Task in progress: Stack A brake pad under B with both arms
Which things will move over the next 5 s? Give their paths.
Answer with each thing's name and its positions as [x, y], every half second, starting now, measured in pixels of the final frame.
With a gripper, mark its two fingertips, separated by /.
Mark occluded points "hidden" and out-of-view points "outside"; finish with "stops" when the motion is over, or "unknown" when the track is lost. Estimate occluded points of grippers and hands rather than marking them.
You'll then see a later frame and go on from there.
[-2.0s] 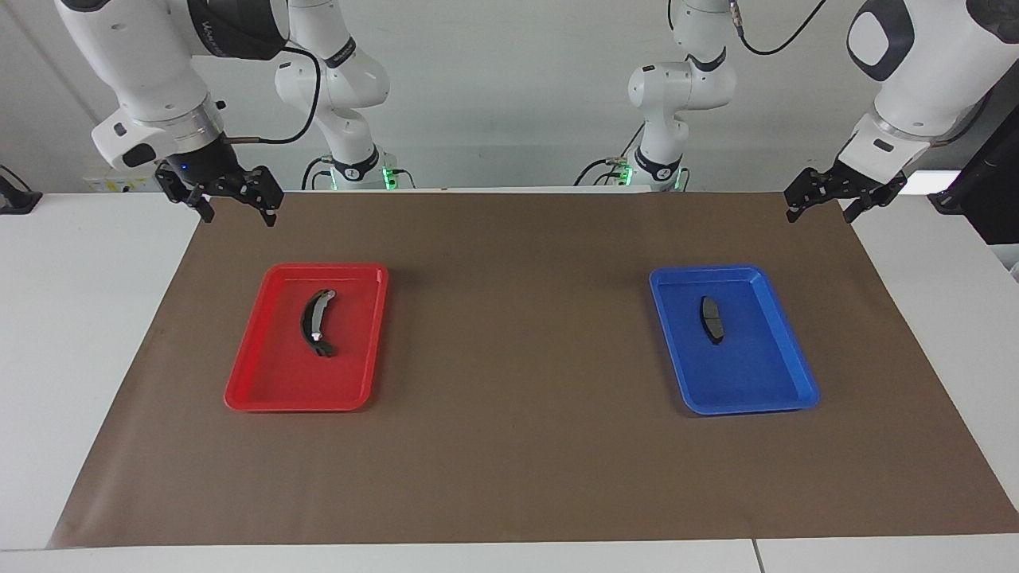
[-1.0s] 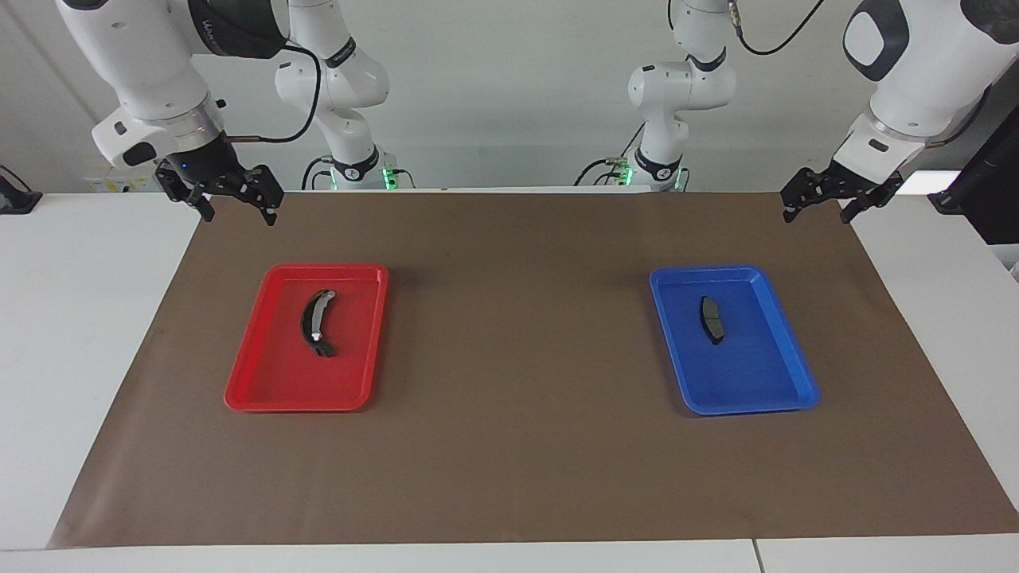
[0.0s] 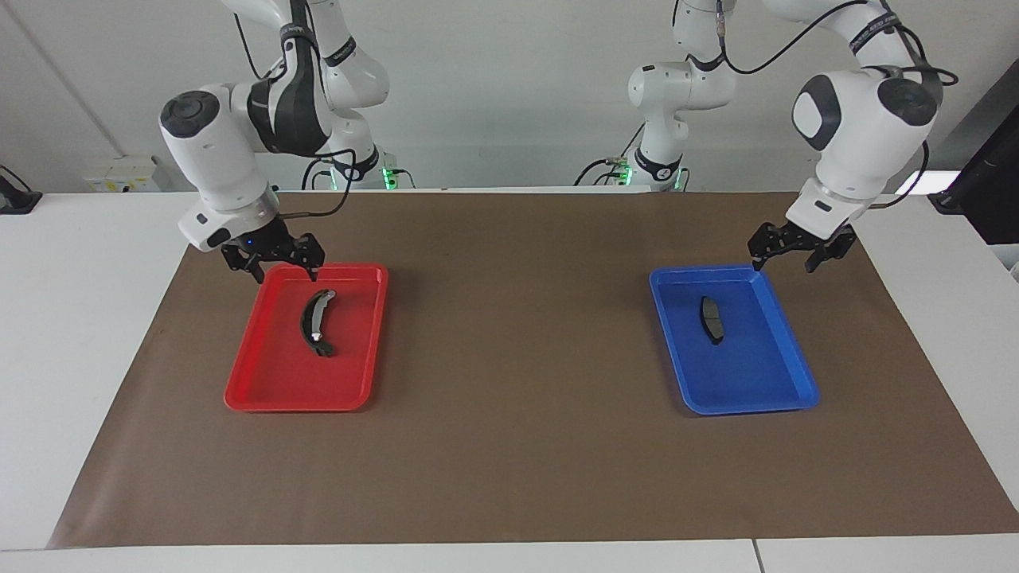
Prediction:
curved brake shoe: [318, 323] [318, 323] [318, 323] [318, 323] [316, 320] [303, 305] [329, 293] [386, 292] [460, 306] [525, 320] [533, 325]
small dark brake pad: [712, 320] [712, 320] [712, 320] [716, 322] [684, 317] [575, 317] [544, 324] stops
robot's left gripper: [763, 265]/[813, 265] [710, 304]/[751, 305] [702, 321]/[736, 322] [710, 322]/[727, 322] [681, 317]/[700, 317] [566, 315]/[584, 315] [514, 322]/[542, 323] [543, 322]/[586, 321] [659, 296]/[706, 293] [743, 269]/[792, 266] [798, 222]/[852, 222]
robot's right gripper: [261, 276]/[311, 275] [284, 317]/[329, 314] [291, 325]/[334, 321] [295, 330]/[330, 324] [302, 328]/[322, 325] [290, 310]/[311, 308] [314, 291]/[336, 289] [367, 290]/[389, 289] [441, 304]/[463, 303] [508, 326]/[528, 324] [514, 331]/[533, 328]

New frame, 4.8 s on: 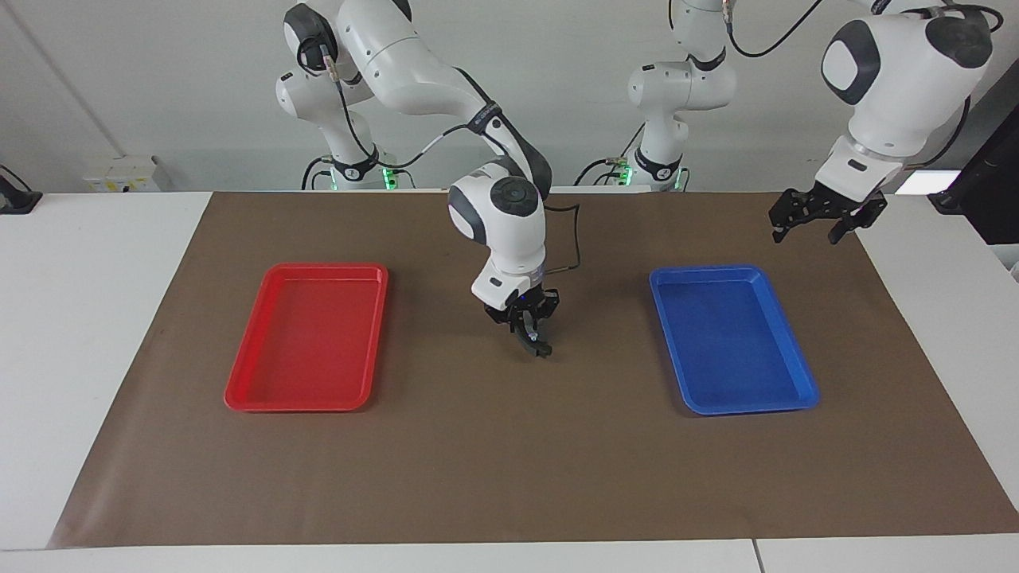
robot's left gripper: [785, 235]/[837, 235] [805, 217]/[860, 217] [802, 221]/[856, 221] stops
robot's right gripper: [513, 330]/[533, 328] [513, 331]/[533, 329] [518, 329]/[537, 327] [516, 330]/[538, 327] [503, 326]/[546, 321] [385, 315]/[435, 322] [255, 266]/[309, 276] [203, 216]/[259, 223] [210, 213]/[267, 219] [212, 213]/[269, 218] [218, 209]/[275, 213]

